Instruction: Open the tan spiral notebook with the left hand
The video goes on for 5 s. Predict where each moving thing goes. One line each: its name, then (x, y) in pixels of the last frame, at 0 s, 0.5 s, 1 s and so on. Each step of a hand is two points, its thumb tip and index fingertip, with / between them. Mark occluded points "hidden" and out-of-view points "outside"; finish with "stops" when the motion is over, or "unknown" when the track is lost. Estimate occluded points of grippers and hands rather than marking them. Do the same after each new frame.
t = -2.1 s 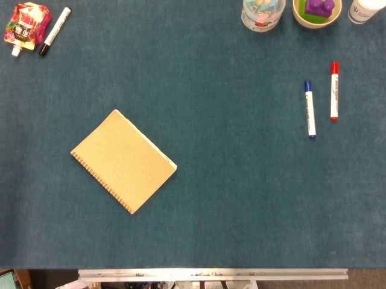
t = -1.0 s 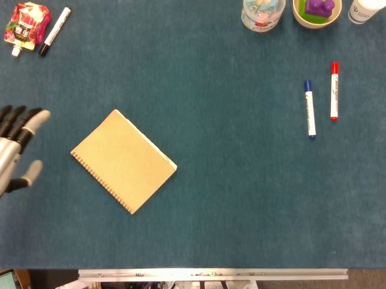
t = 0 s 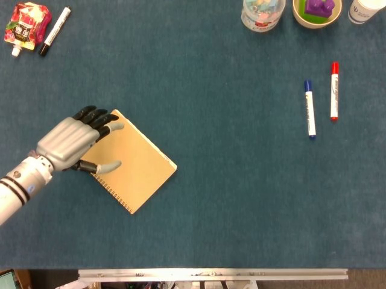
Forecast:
tan spiral notebook: (124, 161) (124, 161) (123, 162) (116, 167) (110, 172) (110, 172) (110, 172) (110, 172) (110, 171) (108, 166) (100, 154)
left robot hand: (120, 163)/(124, 125) (133, 152)/(133, 118) (137, 150)/(134, 120) (117, 155)/(109, 130) (85, 168)/(83, 133) (80, 189)/(103, 140) (103, 208)/(136, 164) (122, 213)/(154, 170) (130, 205)/(159, 162) (136, 193)/(164, 150) (135, 168)/(161, 124)

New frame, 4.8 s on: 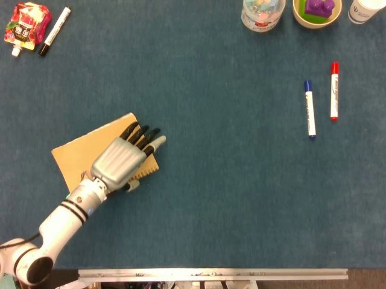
tan spiral notebook: (106, 160) (93, 147) (93, 147) (93, 147) (93, 148) (104, 152) (119, 156) stops
left robot hand: (138, 182)/(165, 138) (130, 148)/(154, 103) (112, 135)/(106, 89) (65, 155)/(48, 131) (70, 170)/(53, 148) (82, 187)/(66, 165) (97, 195)/(88, 170) (84, 177)/(96, 133) (73, 171)/(108, 132) (78, 175)/(118, 142) (82, 175)/(122, 145)

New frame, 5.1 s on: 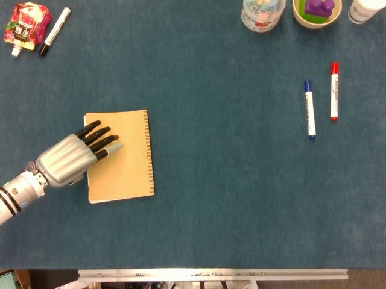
tan spiral notebook: (119, 156) (122, 155) (126, 154) (133, 150) (126, 149) (102, 147) (87, 148) (90, 151) (107, 155) (115, 157) (115, 157)
left robot hand: (83, 175)/(123, 145) (92, 176)/(132, 146) (100, 176)/(138, 148) (111, 174)/(143, 154) (109, 171)/(129, 162) (91, 161)/(103, 154) (96, 162)/(104, 160) (126, 170)/(134, 171) (156, 179)/(173, 178) (152, 179)/(183, 163) (83, 146)/(106, 106)

